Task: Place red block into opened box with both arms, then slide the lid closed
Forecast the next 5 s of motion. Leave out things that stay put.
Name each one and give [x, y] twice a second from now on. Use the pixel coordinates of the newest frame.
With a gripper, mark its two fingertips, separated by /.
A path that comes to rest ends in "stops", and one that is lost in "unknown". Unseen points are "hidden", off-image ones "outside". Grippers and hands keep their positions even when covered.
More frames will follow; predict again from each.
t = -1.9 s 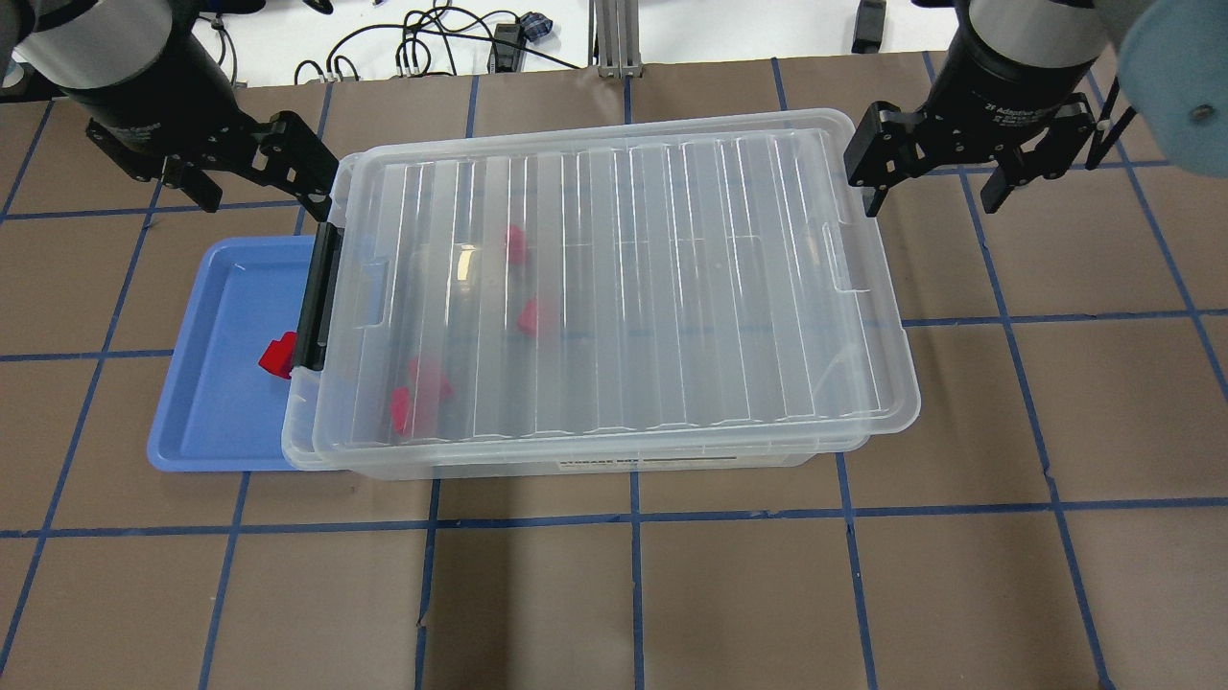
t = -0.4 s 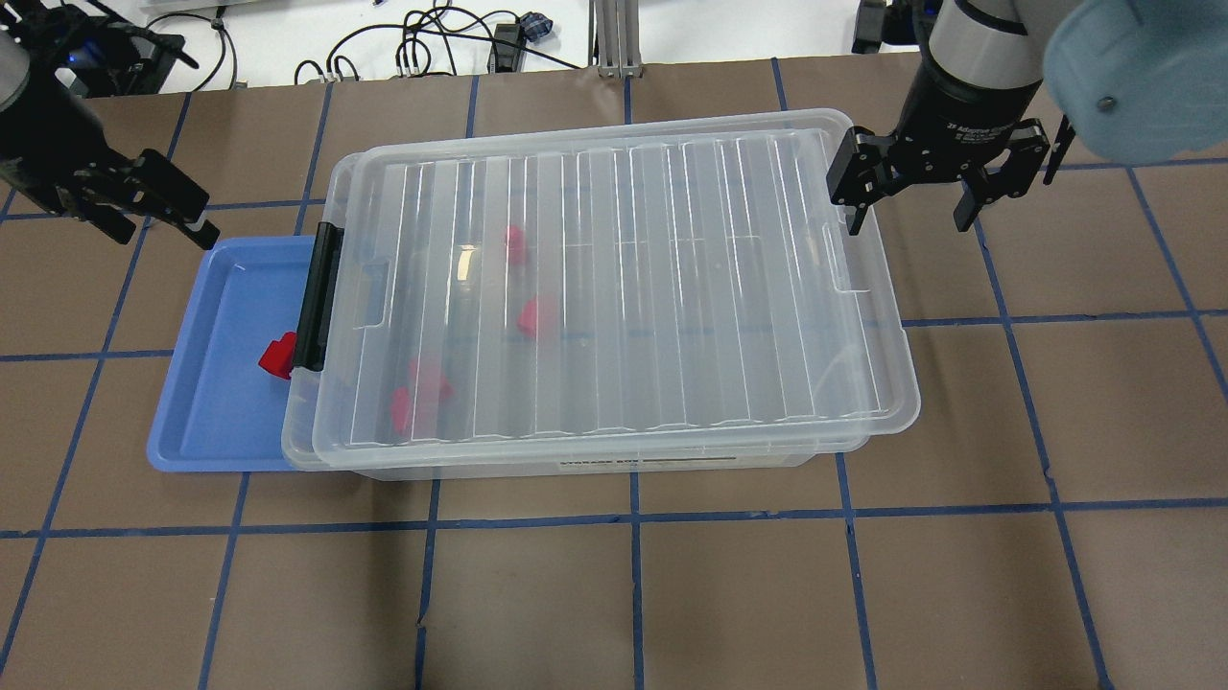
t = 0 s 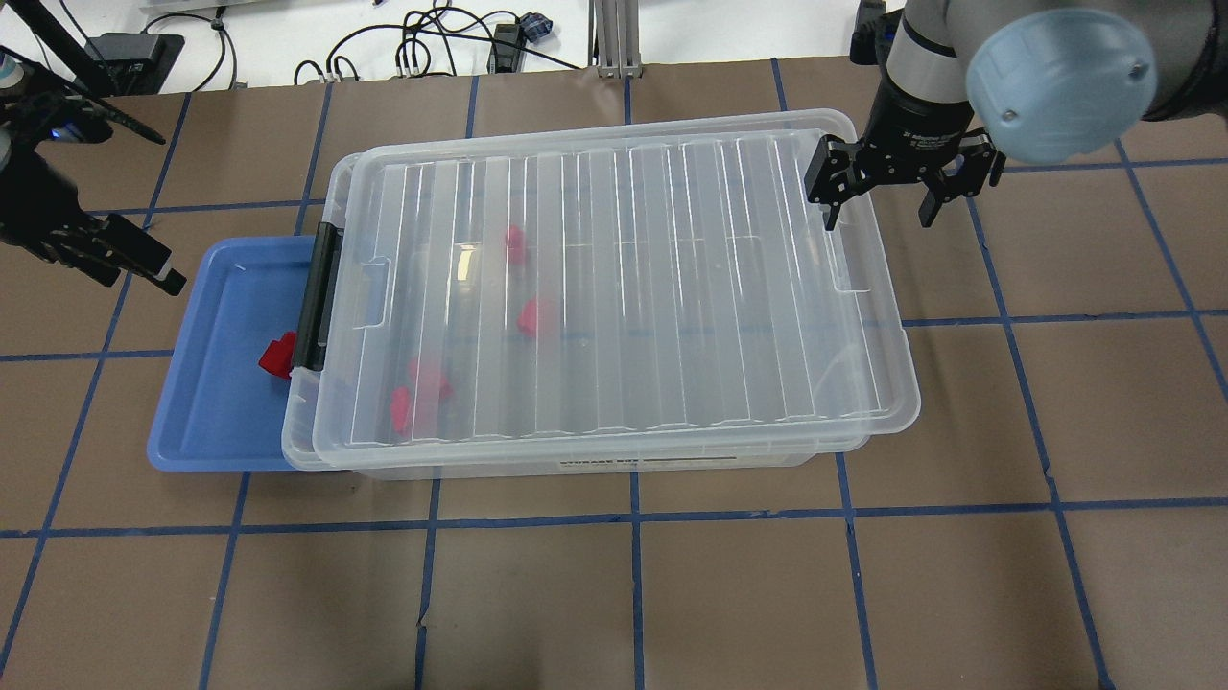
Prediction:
red block: [280, 355] [280, 355] [280, 355] [280, 355] [275, 346] [264, 331] [219, 272] [325, 261] [407, 282] [419, 298] [432, 314]
clear plastic lid: [606, 284] [606, 284] [606, 284] [606, 284] [638, 281] [684, 278] [721, 276] [756, 272] [771, 274] stops
robot's left gripper: [121, 287]/[182, 295] [183, 332]/[239, 342] [220, 339]/[274, 352] [242, 354]/[293, 366] [263, 359]/[293, 366] [247, 333]/[267, 338] [201, 281]/[225, 284] [310, 264]/[339, 263] [392, 285]/[421, 282] [421, 309]/[448, 307] [429, 325]/[455, 323]
robot's right gripper: [831, 219]/[918, 216] [849, 201]/[933, 200] [862, 210]/[945, 210] [859, 215]/[940, 215] [875, 215]/[955, 213] [934, 206]/[1016, 206] [966, 201]/[1049, 200] [1002, 200]/[1084, 197] [1020, 202]/[1101, 196] [1027, 205]/[1109, 198] [1036, 194]/[1120, 188]

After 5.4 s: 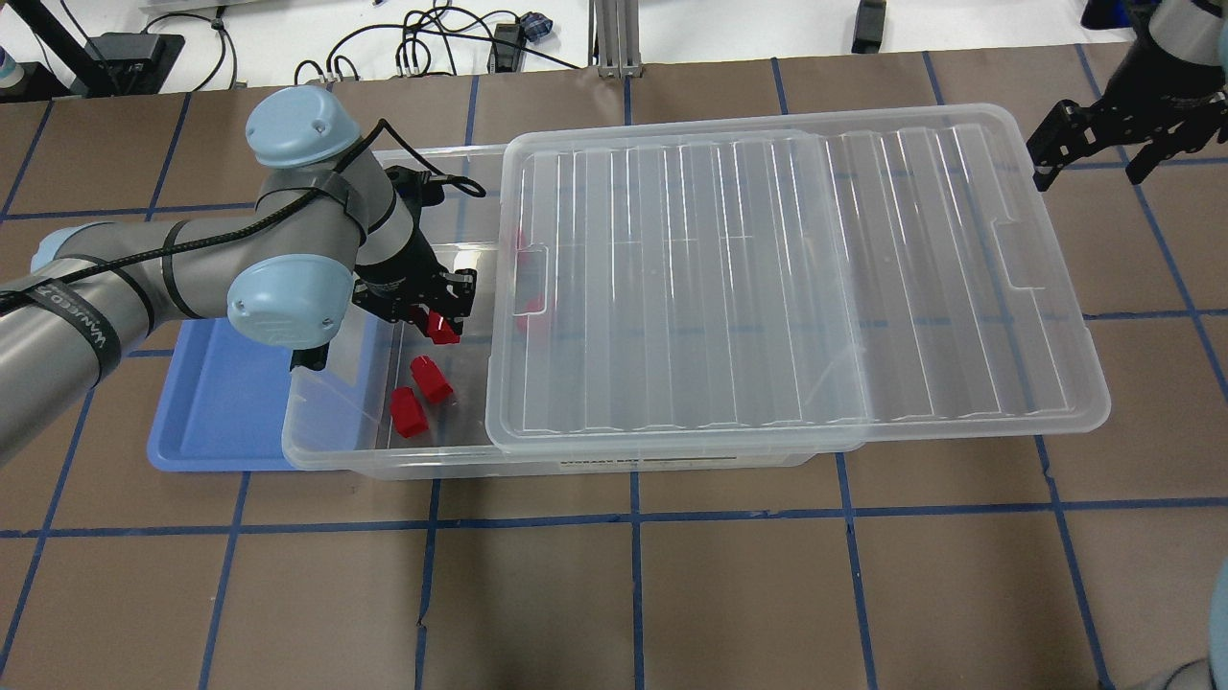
red block: [441, 326] [452, 333] [462, 341] stops
clear plastic lid: [781, 274] [781, 274] [781, 274] [781, 274] [781, 274] [781, 274] [781, 274] [781, 274] [771, 274] [744, 275] [701, 278]
robot's left gripper: [434, 331]/[459, 329] [437, 336]/[463, 334] [388, 296]/[459, 290] [357, 229]/[438, 222] [281, 194]/[378, 188] [273, 211]/[372, 206] stops
robot's right gripper: [1056, 174]/[1147, 168] [1075, 173]/[1175, 167] [1075, 179]/[1175, 173] [1075, 181]/[1175, 176] [1075, 192]/[1170, 188] [1082, 211]/[1171, 210] [1070, 230]/[1156, 229] [1059, 237]/[1143, 237] [1047, 235]/[1131, 239] [1018, 230]/[1102, 233] [973, 229]/[1057, 234]

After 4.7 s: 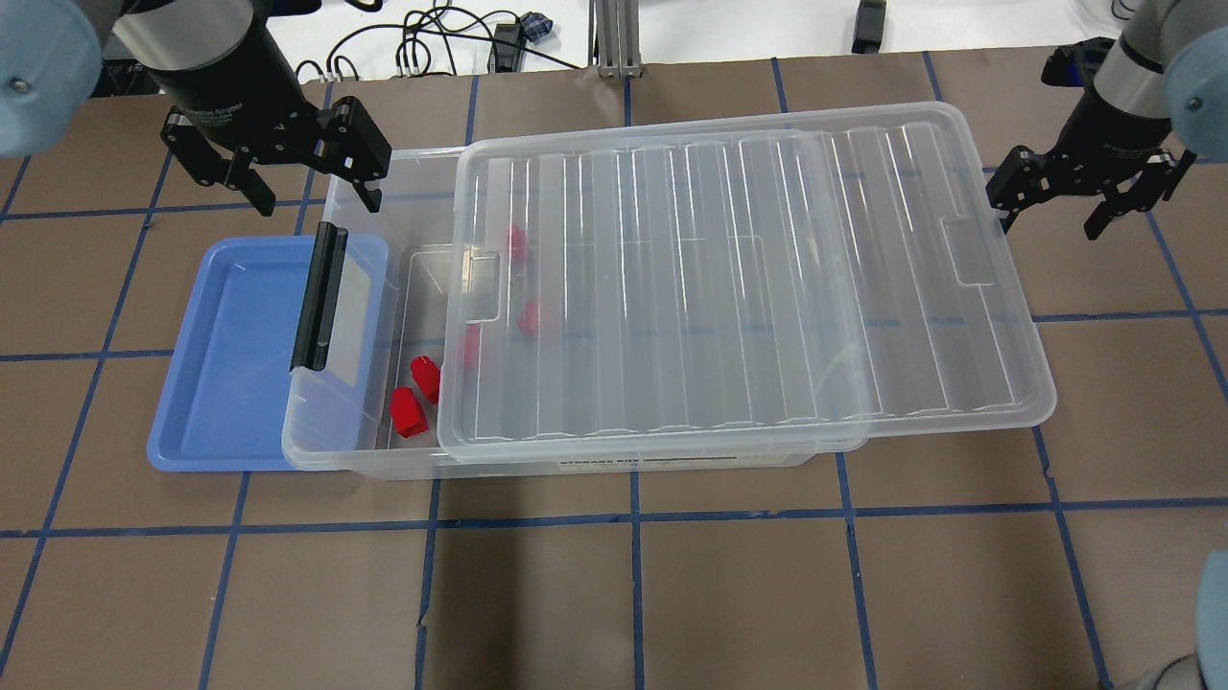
clear plastic lid: [731, 276] [682, 279] [641, 282] [619, 284] [613, 284] stops
robot's right gripper: [1004, 230]/[1088, 233] [956, 229]/[1040, 235] [917, 229]/[1000, 237] [895, 230]/[978, 239] [889, 232]/[973, 239] [885, 231]/[968, 237] [905, 200]/[995, 204] [904, 200]/[1004, 212] [879, 224]/[984, 234] [889, 217]/[995, 227] [890, 213]/[998, 224]

